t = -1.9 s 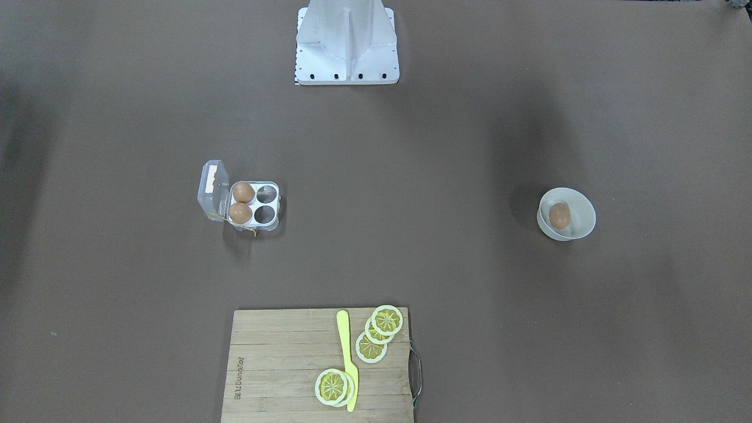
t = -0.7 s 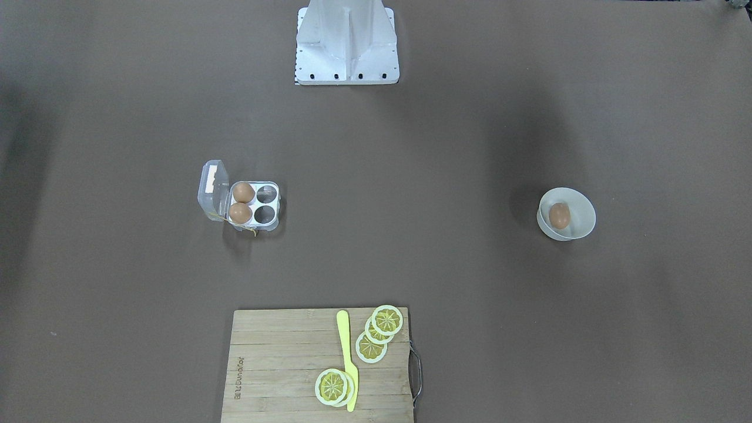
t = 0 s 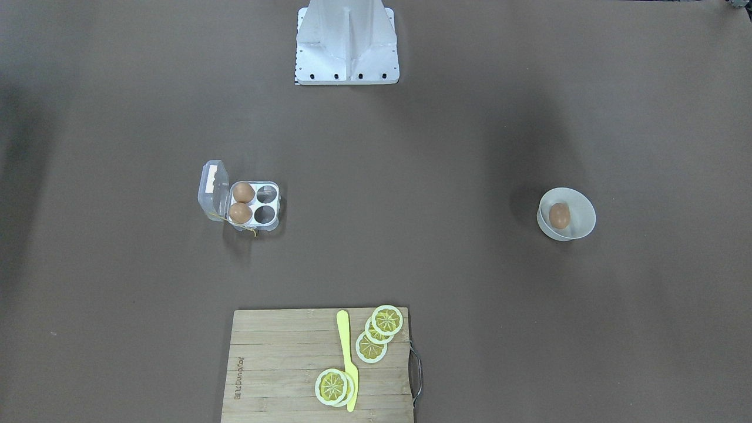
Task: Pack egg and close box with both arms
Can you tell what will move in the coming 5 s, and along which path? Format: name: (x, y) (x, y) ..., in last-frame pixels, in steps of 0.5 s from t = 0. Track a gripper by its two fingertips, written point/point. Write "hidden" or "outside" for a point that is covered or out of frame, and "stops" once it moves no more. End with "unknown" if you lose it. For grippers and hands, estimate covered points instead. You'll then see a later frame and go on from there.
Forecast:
robot's left gripper: outside outside outside outside/(743, 157) (684, 180)/(642, 182) (644, 191)/(603, 195) (619, 201)/(579, 206) (605, 203)/(567, 207) (587, 204)/(553, 207) (583, 218)/(550, 220) (582, 222)/(550, 222)

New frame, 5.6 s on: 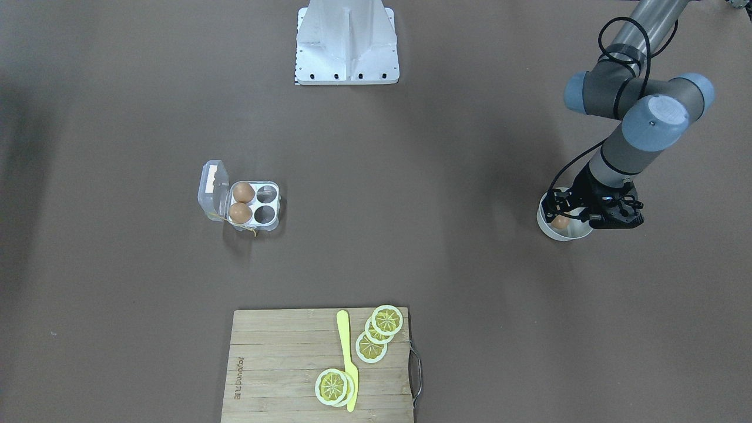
brown egg: (562, 217) (564, 218) (566, 218) (564, 219) (562, 218) (561, 216) (567, 204) (568, 193) (486, 201) (404, 208) (332, 196)
robot's left gripper: (579, 219)/(548, 220) (579, 216)/(547, 216) (575, 212)/(545, 212) (573, 212)/(543, 212) (573, 213)/(545, 213) (565, 213)/(547, 213) (570, 209)/(551, 208) (577, 190)/(557, 189) (527, 216)/(505, 213) (420, 216)/(398, 211) (332, 196)/(311, 188)

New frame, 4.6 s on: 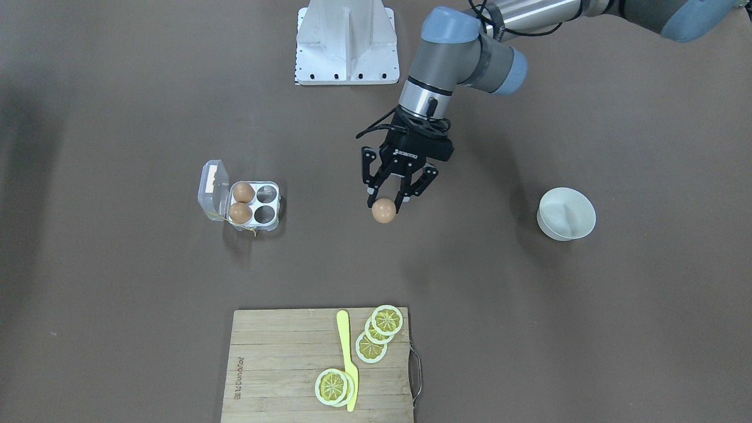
brown egg: (383, 210) (325, 195) (299, 190) (274, 186) (266, 187) stops
robot's left gripper: (395, 212)/(373, 206) (320, 194)/(299, 186) (290, 200)/(269, 193) (282, 191)/(262, 184) (268, 186)/(247, 179) (268, 190)/(247, 183) (270, 195)/(249, 188) (276, 194)/(247, 185) (282, 190)/(240, 175) (310, 186)/(268, 170) (359, 170)/(310, 155)

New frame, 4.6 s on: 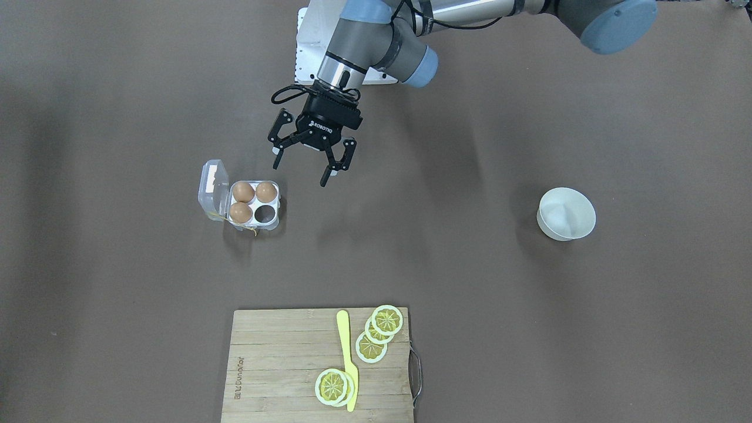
robot's left gripper: (321, 184)/(278, 168) (374, 169)/(324, 155) (428, 169)/(377, 157) (435, 168)/(383, 156) (435, 166)/(383, 153) (434, 157)/(382, 143) (437, 150)/(384, 134) (449, 153)/(398, 139) (516, 167)/(467, 161) (597, 170)/(548, 167) (658, 177)/(610, 178)
robot's right gripper: outside outside (10, 191)/(10, 191) (84, 207)/(84, 207) (144, 198)/(144, 198) (197, 190)/(197, 190) (272, 178)/(272, 178) (325, 168)/(324, 168) (316, 173)/(291, 181) (208, 196)/(159, 203) (103, 221)/(44, 227)

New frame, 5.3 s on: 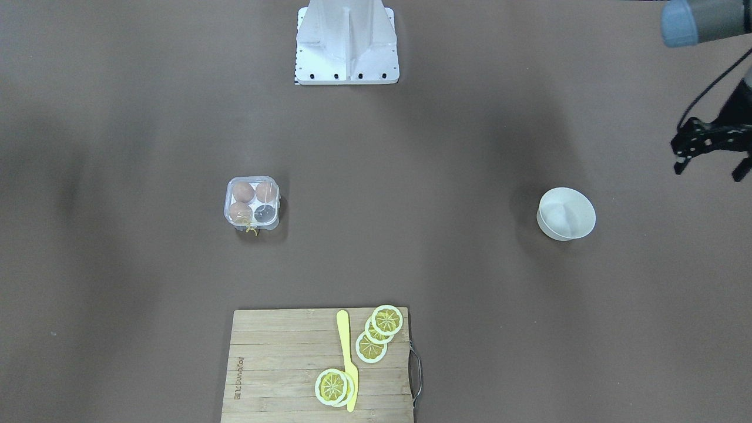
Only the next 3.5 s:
robot's left gripper: (735, 179)/(681, 172) outside outside outside outside stops

